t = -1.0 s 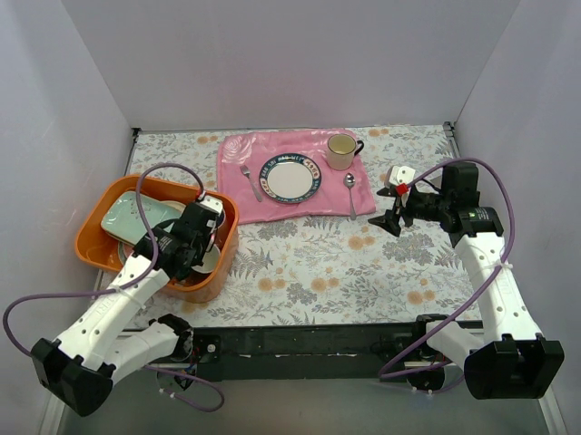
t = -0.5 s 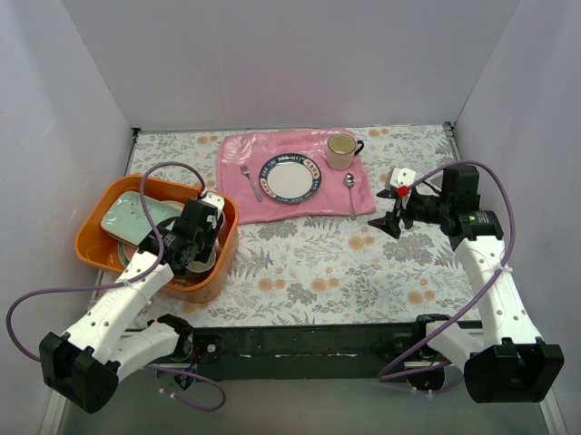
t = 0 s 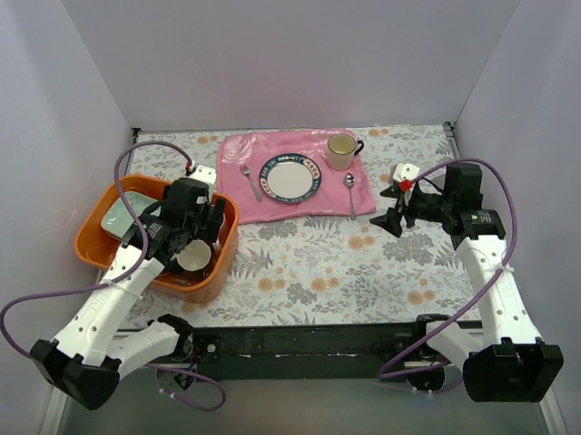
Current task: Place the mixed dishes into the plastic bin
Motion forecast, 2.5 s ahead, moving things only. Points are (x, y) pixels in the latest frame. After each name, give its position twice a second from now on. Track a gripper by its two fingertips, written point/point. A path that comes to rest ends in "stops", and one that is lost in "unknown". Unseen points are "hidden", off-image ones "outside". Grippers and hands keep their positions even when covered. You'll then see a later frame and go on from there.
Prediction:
robot's left gripper: (178, 218)/(209, 225) (193, 181)/(232, 182) (205, 144)/(242, 139) (199, 136)/(236, 129) (197, 136)/(233, 129) (195, 136)/(231, 129)
robot's right gripper: (370, 219)/(380, 194) (401, 179)/(431, 162) (440, 149)/(480, 147) (459, 138)/(503, 139) stops

